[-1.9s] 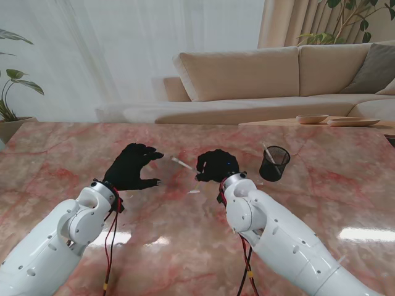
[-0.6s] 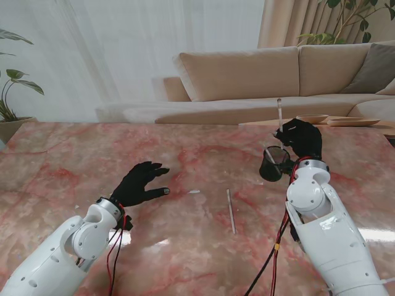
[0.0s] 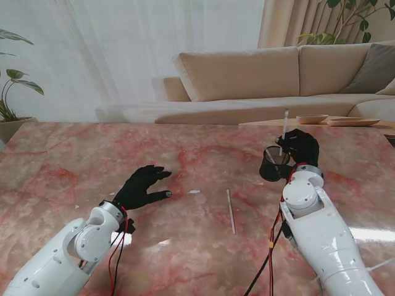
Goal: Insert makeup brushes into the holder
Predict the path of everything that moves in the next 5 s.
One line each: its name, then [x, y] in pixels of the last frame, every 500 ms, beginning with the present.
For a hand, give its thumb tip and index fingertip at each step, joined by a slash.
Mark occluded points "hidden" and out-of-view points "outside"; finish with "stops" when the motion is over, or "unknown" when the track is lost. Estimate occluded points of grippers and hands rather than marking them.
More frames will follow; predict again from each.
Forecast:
white makeup brush: [284, 132] [281, 136] [280, 139] [279, 141] [272, 154] stops
left hand: [170, 194]/[170, 173] [170, 195]/[170, 175] [170, 195]/[170, 175] [170, 196]/[170, 176] [170, 197]/[170, 177] [169, 197]/[170, 177] [169, 196]/[170, 176] [166, 195]/[168, 174] [163, 196]/[165, 173] stops
right hand: [277, 141]/[283, 137] [276, 145]/[280, 141] [275, 147]/[280, 143] [273, 148]/[278, 144] [272, 150]/[277, 142] [270, 149]/[280, 138] [273, 159]/[285, 140] [250, 185]/[263, 163] [234, 201]/[247, 183] [227, 207]/[238, 190] [223, 210]/[231, 191]

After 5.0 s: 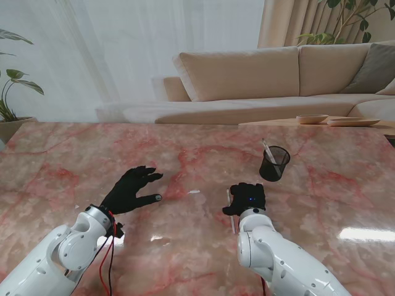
white makeup brush: [231, 212] [232, 210] [235, 207] [235, 208] [233, 209] [233, 208] [233, 208] [233, 207] [232, 207] [232, 208] [230, 202]
right hand: [223, 210]/[231, 191] [226, 209]/[228, 191] [226, 210]/[225, 193] [228, 211]/[230, 195] [226, 212]/[228, 196] [224, 212]/[227, 195] [224, 212]/[227, 197] [224, 212]/[227, 197] [223, 213]/[226, 199] [224, 215]/[226, 201] [226, 208]/[226, 198]

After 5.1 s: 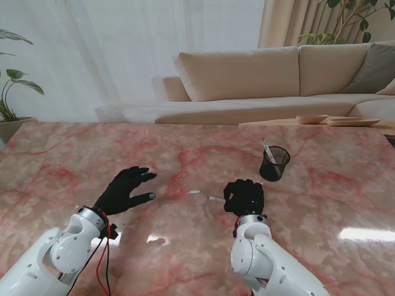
white makeup brush: [230, 200] [238, 183] [259, 156] [274, 138] [278, 133] [278, 134] [278, 141] [277, 150] [277, 155] [274, 159] [274, 159]
right hand: [226, 207]/[226, 197] [236, 186]/[236, 179] [259, 158]/[258, 152] [273, 136]/[274, 130] [278, 131]/[280, 127] [279, 132]/[281, 127] [278, 140]/[280, 134] [277, 148]/[280, 141] [277, 154]/[280, 143] [274, 158]/[282, 147] [275, 161]/[285, 149]

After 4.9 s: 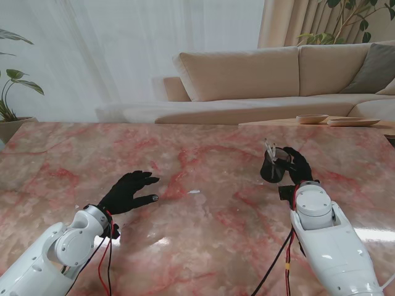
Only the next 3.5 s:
white makeup brush: [273, 161] [276, 154] [279, 152] stops
left hand: [157, 198]/[159, 179] [157, 197]/[158, 178] [157, 197]/[159, 178] [157, 196]/[159, 176] [160, 192]/[162, 170] [163, 194]/[166, 170] [165, 195]/[169, 170] [167, 196]/[171, 170]
right hand: [275, 161]/[285, 149] [275, 163]/[289, 150] [276, 163]/[291, 150] [275, 161]/[289, 142] [266, 175]/[273, 144] [252, 184]/[256, 153] [237, 194]/[239, 163] [231, 198]/[231, 166]

